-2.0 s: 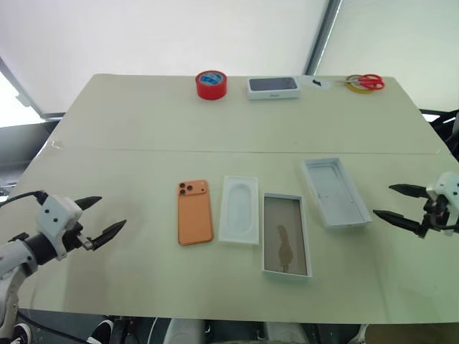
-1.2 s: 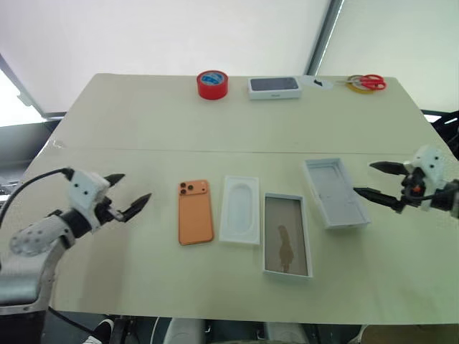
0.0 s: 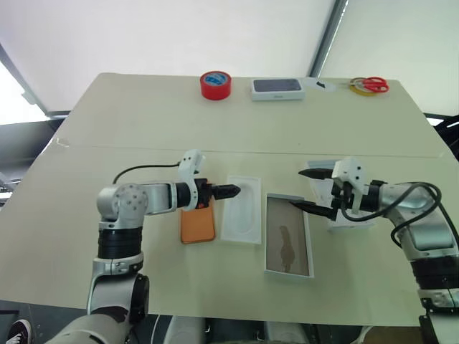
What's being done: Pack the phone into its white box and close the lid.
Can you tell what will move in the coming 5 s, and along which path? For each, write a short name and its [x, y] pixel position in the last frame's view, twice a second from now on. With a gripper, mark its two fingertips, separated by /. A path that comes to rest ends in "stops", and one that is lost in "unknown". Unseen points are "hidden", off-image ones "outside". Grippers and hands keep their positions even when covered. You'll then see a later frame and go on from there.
white insert tray: [240, 209] [240, 208] [240, 206] [238, 202] [241, 186] [243, 169] [262, 175] [271, 189] [266, 192] stops
white box base with brown interior: [286, 235] [286, 235] [286, 235] [286, 235] [279, 213] [272, 191] [269, 193] [269, 193] [265, 193] stops
left gripper: [240, 189]/[237, 192] [237, 193]/[234, 195] [233, 197]/[229, 199] [227, 198]/[224, 200] [228, 183]/[225, 186] [229, 169]/[226, 172] [247, 174]/[244, 177] [257, 183]/[253, 186] [230, 164]/[241, 170] [198, 174]/[212, 186] [185, 177]/[199, 190]
right gripper: [298, 172]/[290, 202] [296, 180]/[288, 210] [293, 188]/[285, 220] [287, 216]/[284, 252] [278, 218]/[275, 238] [270, 219]/[267, 224] [297, 202]/[294, 218] [303, 183]/[298, 201] [272, 173]/[271, 178] [257, 176]/[257, 178] [252, 194]/[252, 196]

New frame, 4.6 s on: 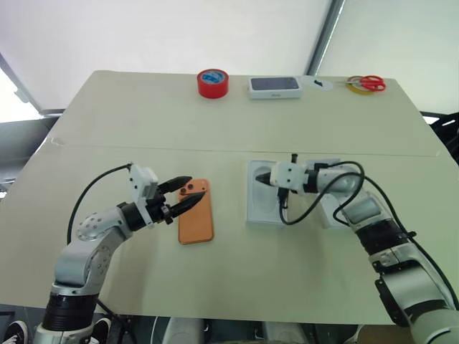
orange phone: [196, 212] [196, 212] [196, 212] [197, 212] [201, 208] [208, 203] [204, 201] [203, 201] [200, 197] [199, 190] [205, 185]
left gripper: [191, 177]/[205, 191] [184, 177]/[198, 189] [169, 200]/[172, 200] [185, 213]/[181, 217] [196, 205]/[191, 210] [206, 200]/[201, 204] [222, 200]/[215, 204] [213, 196]/[208, 201] [206, 197]/[202, 200] [206, 192]/[202, 195] [212, 187]/[208, 190]
right gripper: [255, 177]/[255, 179] [251, 199]/[251, 201] [219, 180]/[219, 182] [212, 202]/[212, 204] [217, 204]/[217, 206] [223, 200]/[223, 202] [219, 199]/[219, 201] [218, 199]/[218, 201] [221, 198]/[221, 207] [243, 209]/[245, 225] [259, 219]/[260, 228]

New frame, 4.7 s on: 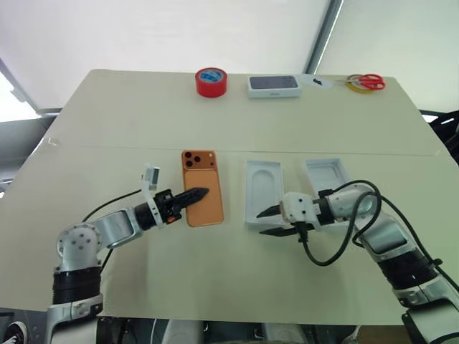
orange phone: [202, 188] [207, 183] [215, 177] [225, 175] [233, 176] [238, 178] [239, 179] [239, 179] [243, 180] [268, 187] [293, 194]
white insert tray: [265, 192] [259, 192] [244, 183] [238, 180] [238, 180] [238, 180] [238, 180] hidden hidden hidden hidden
white box base with brown interior: [265, 193] [260, 193] [245, 185] [239, 182] [239, 182] [239, 182] [239, 182] [239, 182] [243, 182] [269, 189] [294, 196]
white box lid with orange phone picture: [336, 193] [336, 193] [336, 193] [336, 193] [336, 193] [336, 193] [336, 193] [336, 193] [336, 193] [343, 195] [350, 197]
left gripper: [209, 190]/[205, 193] [214, 185]/[210, 188] [223, 179]/[218, 183] [231, 178]/[227, 181] [241, 175]/[236, 179] [251, 173]/[246, 177] [241, 167]/[224, 178] [197, 176]/[194, 180] [223, 177]/[222, 179] [246, 183]/[246, 185] [270, 188]/[269, 191]
right gripper: [256, 216]/[260, 232] [261, 221]/[261, 226] [243, 209]/[241, 221] [252, 189]/[249, 211] [261, 179]/[257, 206] [258, 179]/[255, 206] [258, 178]/[255, 206] [263, 175]/[260, 186] [262, 178]/[262, 180] [287, 185]/[288, 187] [313, 192]/[313, 195]

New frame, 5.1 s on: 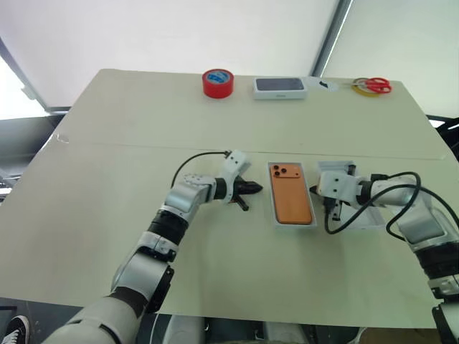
white box lid with orange phone picture: [350, 195] [358, 193] [358, 192] [355, 191] [355, 191] [352, 188] [326, 148] [262, 167] [238, 181] [252, 187] [274, 192]
left gripper: [263, 187]/[262, 189] [216, 168]/[224, 178] [188, 184]/[200, 214] [188, 184]/[198, 217] [189, 185]/[200, 218] [189, 185]/[201, 217] [190, 179]/[203, 205] [211, 174]/[215, 181] [223, 177]/[225, 179] [241, 179]/[241, 182] [262, 179]/[263, 181]
right gripper: [309, 188]/[309, 191] [324, 171]/[318, 186] [334, 183]/[321, 195] [331, 191]/[327, 191] [324, 195]/[321, 193] [326, 189]/[321, 185] [309, 149]/[305, 145] [258, 170]/[255, 167] [235, 181]/[232, 178] [254, 184]/[252, 181] [289, 185]/[286, 182]

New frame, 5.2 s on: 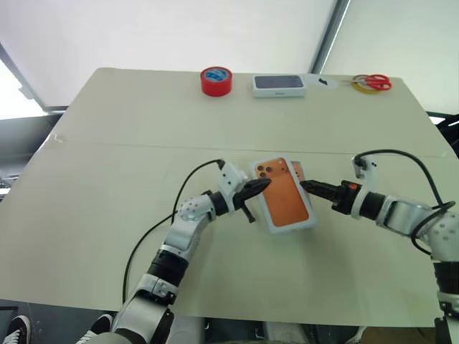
white box base with brown interior: [290, 195] [291, 195] [293, 195] [295, 196] [295, 195] [294, 195] [290, 194] [292, 195] [296, 196] stops
white box lid with orange phone picture: [283, 193] [286, 192] [291, 191] [296, 190] [296, 190] [295, 189] [288, 190] [289, 190] [295, 191] [299, 192] [299, 194]
left gripper: [270, 179]/[271, 181] [264, 182]/[265, 184] [266, 181]/[268, 183] [269, 179]/[270, 181] [270, 175]/[271, 177] [270, 170]/[271, 172] [263, 169]/[265, 171] [262, 180]/[264, 182] [267, 185]/[269, 187] [273, 184]/[275, 186] [279, 179]/[280, 182]
right gripper: [303, 186]/[300, 183] [308, 181]/[304, 178] [313, 176]/[310, 175] [318, 171]/[317, 173] [317, 164]/[317, 166] [315, 161]/[314, 163] [311, 162]/[310, 164] [314, 160]/[313, 162] [320, 163]/[319, 165] [320, 170]/[319, 172] [309, 183]/[308, 185]

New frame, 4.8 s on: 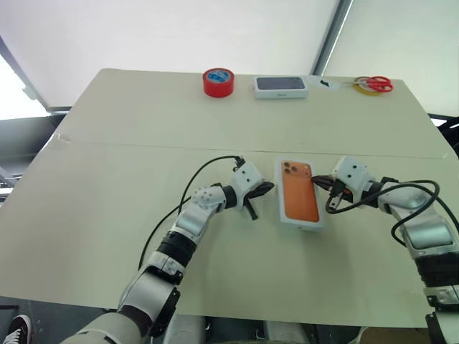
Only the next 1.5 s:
left gripper: [273, 183]/[274, 186] [287, 174]/[289, 177] [259, 162]/[271, 183] [175, 177]/[195, 198]
right gripper: [312, 178]/[311, 180] [304, 190]/[303, 192] [299, 184]/[293, 203] [312, 178]/[303, 204]

